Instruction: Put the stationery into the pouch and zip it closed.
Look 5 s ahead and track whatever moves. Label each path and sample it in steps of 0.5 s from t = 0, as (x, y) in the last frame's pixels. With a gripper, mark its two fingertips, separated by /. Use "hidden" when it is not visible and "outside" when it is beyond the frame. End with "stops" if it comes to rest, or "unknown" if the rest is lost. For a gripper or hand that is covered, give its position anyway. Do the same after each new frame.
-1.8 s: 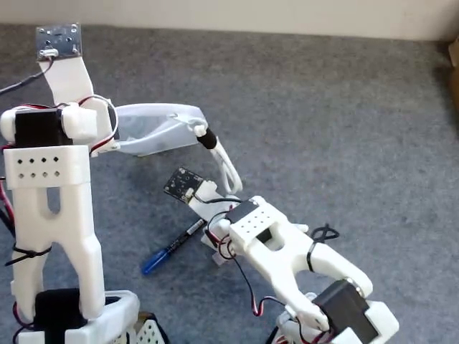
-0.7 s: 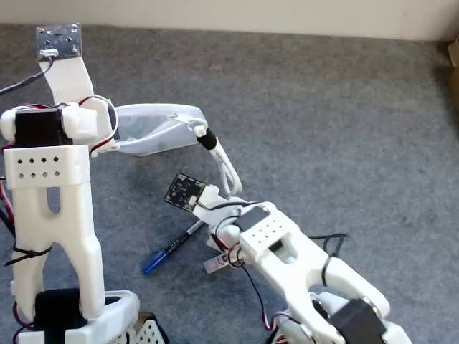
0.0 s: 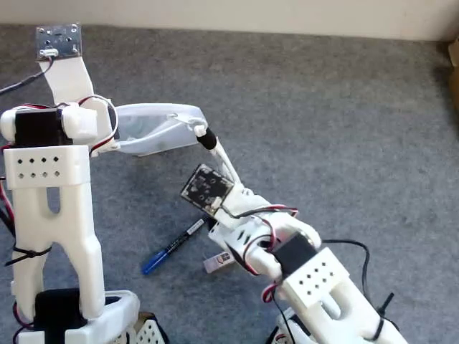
white pen: hidden (219, 206) (196, 171) (175, 149) (164, 123) (158, 108) hidden hidden hidden hidden hidden
right gripper: (214, 221)/(223, 215) (207, 195)/(219, 188) (190, 155)/(207, 149) (174, 134)/(196, 126) (161, 108)/(182, 101) (152, 87)/(171, 81) (152, 90)/(173, 77) (153, 92)/(178, 76) (167, 113)/(194, 98) (184, 139)/(214, 127) (199, 191)/(228, 182)

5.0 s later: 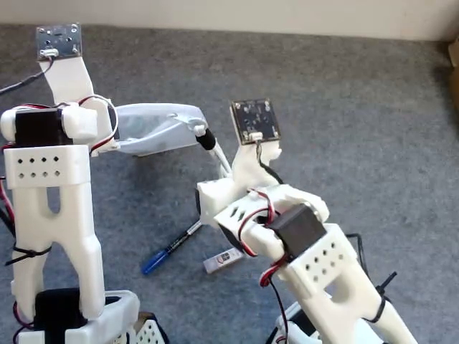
blue marker: (177, 243) (177, 243) (177, 243) (177, 242) (179, 240) (180, 237) (190, 242) (206, 252) (220, 257) (223, 247) (213, 223)
small white eraser: (225, 259) (225, 259) (225, 259) (225, 259) (225, 259) (225, 259) (228, 259) (232, 260) stops
right gripper: (199, 191)/(228, 182) (199, 212)/(226, 207) (198, 218)/(224, 214) (198, 220)/(222, 217) (202, 216)/(222, 217) (204, 213)/(217, 216) (210, 214)/(220, 216) (219, 217)/(228, 217) (225, 217)/(235, 215) (223, 200)/(233, 199) (209, 173)/(221, 171)

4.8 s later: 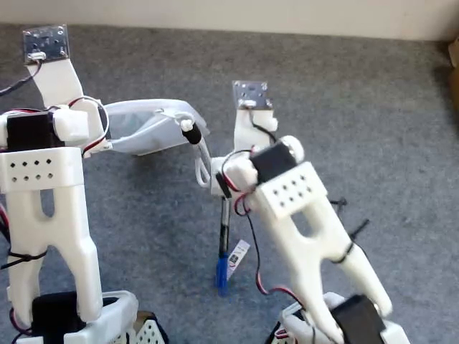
blue marker: (224, 240) (196, 197) (169, 151) (148, 105) (144, 101) (148, 108) hidden hidden hidden hidden hidden
right gripper: (222, 190)/(232, 188) (191, 147)/(204, 144) (163, 102)/(179, 97) (149, 61)/(166, 54) (140, 69)/(156, 63) (140, 82)/(155, 75) (144, 92)/(164, 76) (159, 118)/(182, 101) (175, 147)/(202, 133) (218, 203)/(241, 193) (223, 235)/(248, 229)

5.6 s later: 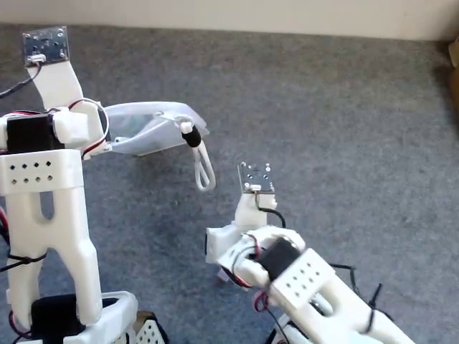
small white eraser: (234, 261) (234, 261) (231, 258) (229, 255) (225, 246) (219, 215) (207, 182) (179, 183) (153, 136) (143, 104) (148, 124)
right gripper: (222, 252)/(248, 249) (226, 251)/(248, 253) (222, 244)/(242, 245) (219, 238)/(237, 236) (214, 228)/(230, 224) (204, 203)/(219, 196) (194, 181)/(209, 167) (166, 185)/(179, 169) (139, 137)/(153, 122) (130, 104)/(144, 90) (135, 123)/(148, 110)

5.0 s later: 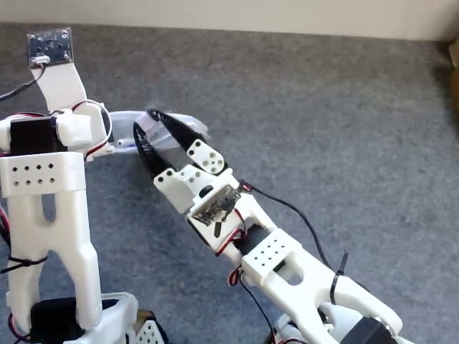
translucent zipper pouch: (156, 132) (158, 133) (156, 130) (156, 130) (156, 130) (156, 130) (158, 137) (160, 143) (166, 150) (197, 164) (244, 181)
white pen: hidden hidden hidden hidden hidden hidden hidden hidden (166, 154) (192, 165) (218, 179)
blue marker: hidden hidden hidden hidden hidden hidden hidden hidden (153, 151) (184, 160) (214, 171)
left gripper: (105, 141)/(110, 144) (107, 141)/(111, 144) (105, 141)/(109, 144) (105, 141)/(110, 144) (105, 141)/(110, 144) (105, 141)/(110, 144) (109, 141)/(113, 144) (112, 142)/(116, 145) (120, 140)/(124, 143) (158, 141)/(162, 144) (220, 157)/(224, 160)
right gripper: (135, 123)/(148, 110) (134, 135)/(164, 107) (162, 170)/(190, 141) (197, 181)/(225, 156) (182, 158)/(213, 141) (175, 144)/(204, 124) (187, 160)/(209, 144) (198, 176)/(213, 164) (210, 199)/(220, 190) (222, 235)/(233, 226) (227, 242)/(238, 233)

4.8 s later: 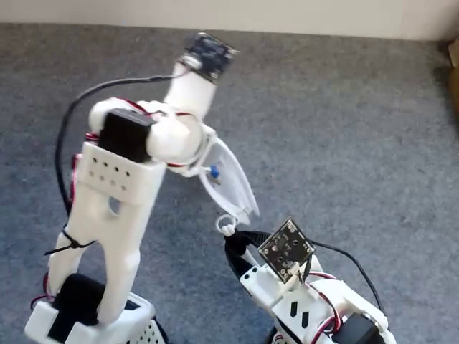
translucent zipper pouch: (225, 178) (273, 186) (278, 187) (290, 187) (302, 185) (304, 185) (303, 179) (301, 171) stops
white pen: (218, 179) hidden hidden (300, 179) (305, 175) (306, 174) hidden hidden hidden hidden hidden
left gripper: (194, 149)/(198, 152) (260, 169)/(264, 173) (252, 161)/(266, 179) (237, 168)/(251, 197) (241, 189)/(250, 221) (261, 193)/(269, 223) (269, 192)/(275, 210) (271, 192)/(274, 199) (269, 192)/(272, 199) stops
right gripper: (227, 241)/(237, 232) (227, 244)/(238, 235) (241, 237)/(254, 229) (262, 227)/(276, 220) (278, 222)/(293, 215) (280, 224)/(296, 215) (280, 225)/(296, 216) (284, 220)/(300, 212) (301, 188)/(317, 184) (330, 175)/(345, 172) (353, 163)/(368, 163)

